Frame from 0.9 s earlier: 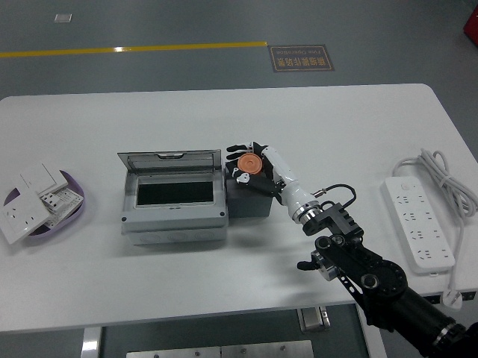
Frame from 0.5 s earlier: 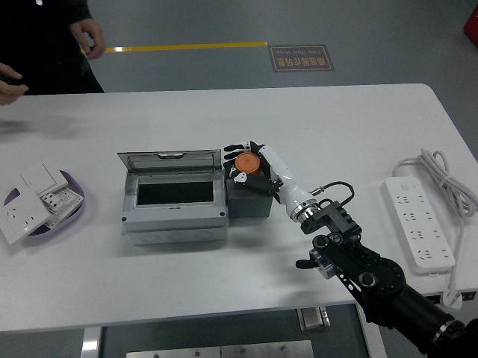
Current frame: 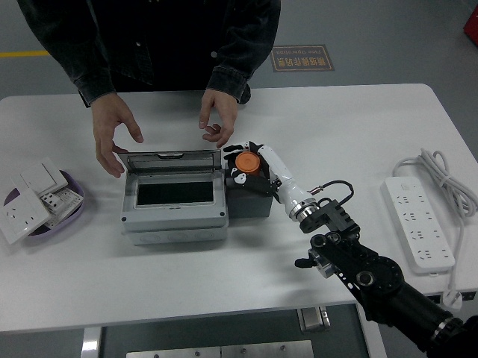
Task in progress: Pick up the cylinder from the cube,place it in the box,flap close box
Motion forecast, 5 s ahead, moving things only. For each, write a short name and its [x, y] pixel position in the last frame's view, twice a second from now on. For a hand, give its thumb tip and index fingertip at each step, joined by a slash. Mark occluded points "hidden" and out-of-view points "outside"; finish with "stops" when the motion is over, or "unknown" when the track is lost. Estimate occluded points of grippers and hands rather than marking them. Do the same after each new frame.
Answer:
orange cylinder: [248, 171] [249, 167] [252, 151] [206, 159] [199, 171] [203, 182] [204, 186] [184, 192] [174, 198] [168, 200] [162, 201]
gray box with transparent flap: [175, 198] [174, 195] [178, 192] [181, 191] stops
white and black robot hand: [232, 170]/[223, 150] [234, 166]/[225, 147] [237, 149]/[229, 135] [183, 166]/[173, 154] [180, 183]/[169, 170] [183, 193]/[173, 182] [184, 196]/[169, 178] [166, 203]/[156, 175] [143, 157]/[138, 124] [157, 138]/[159, 104] [161, 151]/[158, 123]
human hand on the left: [141, 141]/[127, 153] [143, 144]/[128, 167] [144, 136]/[129, 169] [148, 135]/[133, 168] [149, 135]/[134, 168] stops
human hand on the right: [202, 127]/[218, 146] [196, 143]/[223, 165] [201, 133]/[225, 161] [204, 131]/[231, 155] [206, 132]/[231, 156] [207, 133]/[230, 160] [208, 133]/[229, 162] stops

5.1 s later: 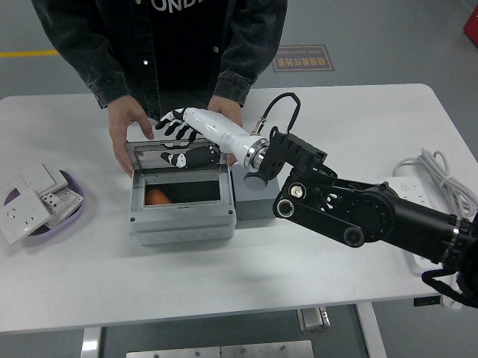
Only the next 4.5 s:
white and black robot hand: [161, 155]/[156, 128] [173, 206]/[167, 179] [184, 201]/[178, 176] [224, 163]/[220, 141] [293, 138]/[294, 116] [361, 140]/[362, 113] [376, 144]/[375, 111] [372, 142]/[369, 107] [367, 137]/[364, 104] [364, 136]/[361, 104]
human hand on the right: [209, 134]/[229, 164] [209, 139]/[233, 161] [103, 96]/[117, 111] outside outside outside outside outside outside outside

